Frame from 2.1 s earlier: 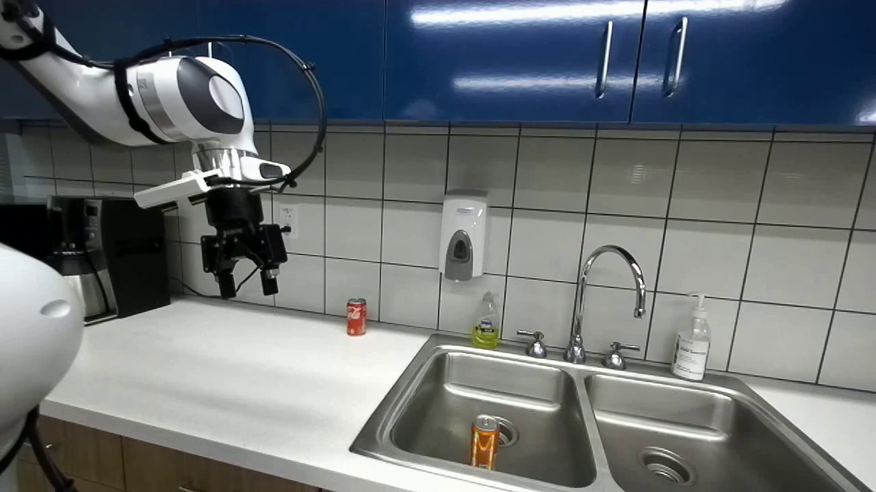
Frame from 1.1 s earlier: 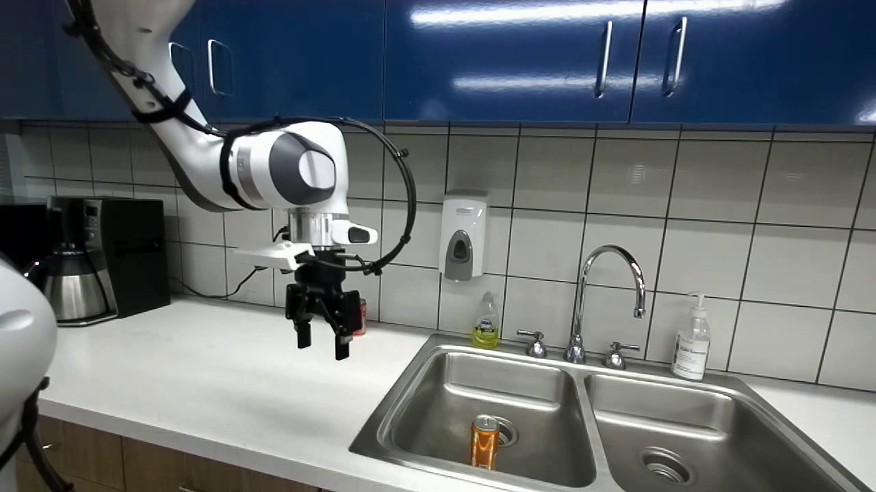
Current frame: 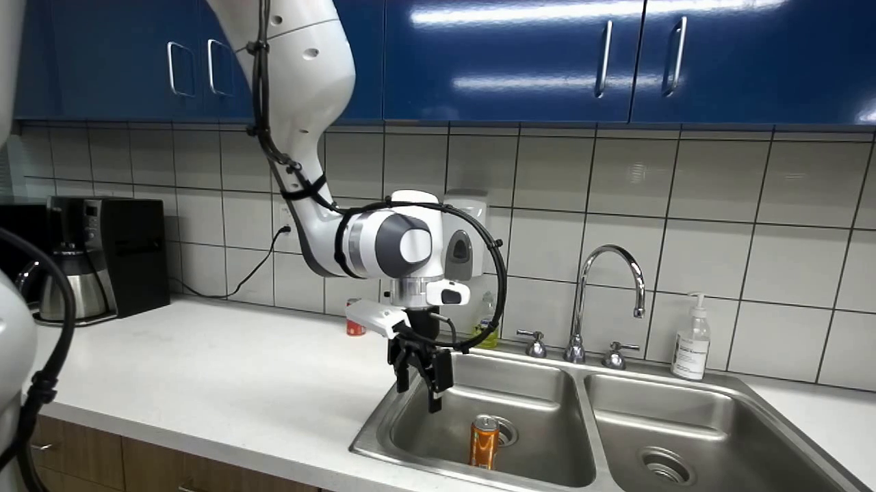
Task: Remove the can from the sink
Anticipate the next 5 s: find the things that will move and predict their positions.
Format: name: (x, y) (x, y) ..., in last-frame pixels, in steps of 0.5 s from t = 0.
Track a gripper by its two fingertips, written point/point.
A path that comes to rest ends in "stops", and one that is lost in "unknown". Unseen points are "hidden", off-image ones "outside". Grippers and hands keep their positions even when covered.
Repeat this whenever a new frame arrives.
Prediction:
gripper: (435, 410)/(403, 393) (440, 416)/(408, 399) (441, 419)/(408, 402) (451, 425)/(419, 408) (465, 430)/(435, 411) (486, 436)/(454, 418) (494, 438)/(461, 421) (497, 444)/(464, 427) (503, 448)/(470, 431) (504, 451)/(475, 436) (500, 451)/(478, 439)

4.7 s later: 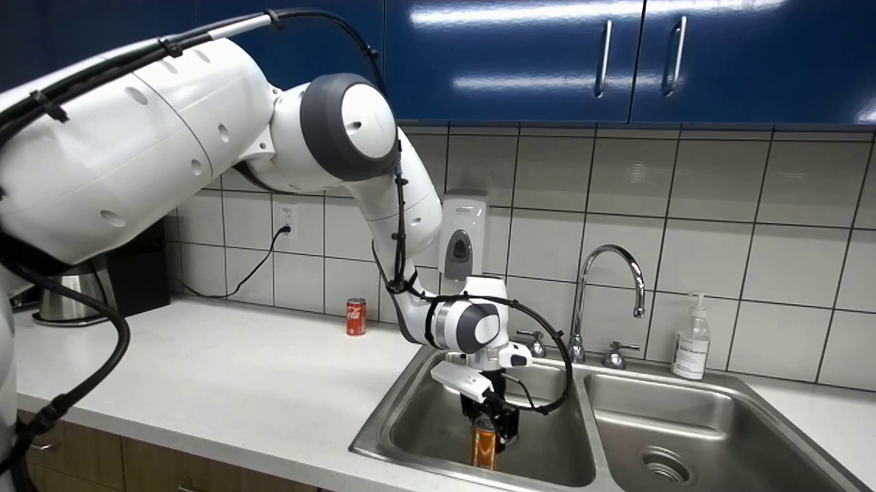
orange soda can: (485, 446) (482, 442) (474, 428) (465, 404) (452, 389) (433, 377) (401, 372) (366, 370) (328, 372) (322, 374) (322, 375)
gripper: (501, 452)/(478, 439) (499, 450)/(477, 438) (489, 432)/(467, 422) (484, 407)/(462, 399) (475, 388)/(452, 382) (450, 375)/(426, 372) (418, 367)/(393, 367) (380, 364)/(354, 365) (346, 367)/(319, 369) (339, 370)/(312, 372) (339, 371)/(312, 373)

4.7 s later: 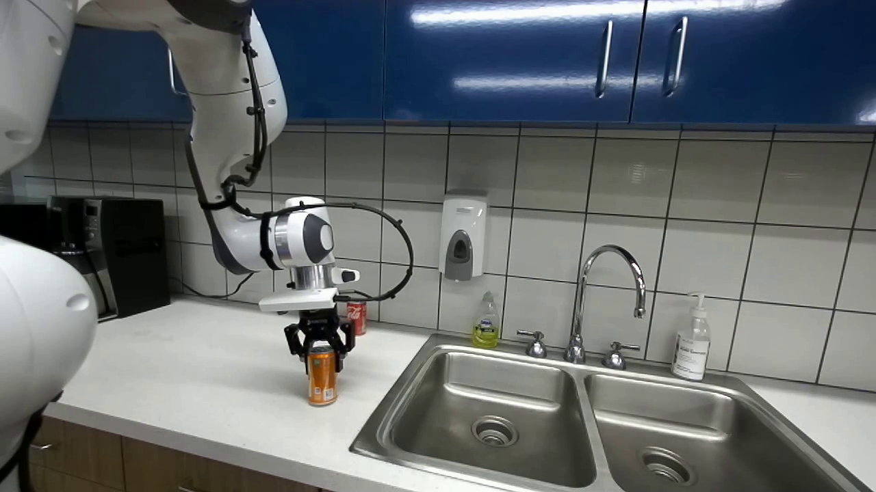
gripper: (339, 371)/(312, 373) (342, 370)/(310, 372) (346, 366)/(306, 369) (347, 361)/(307, 365) (350, 345)/(310, 349) (352, 333)/(312, 335) (354, 336)/(313, 337) (361, 344)/(319, 344) (363, 357)/(319, 355) stops

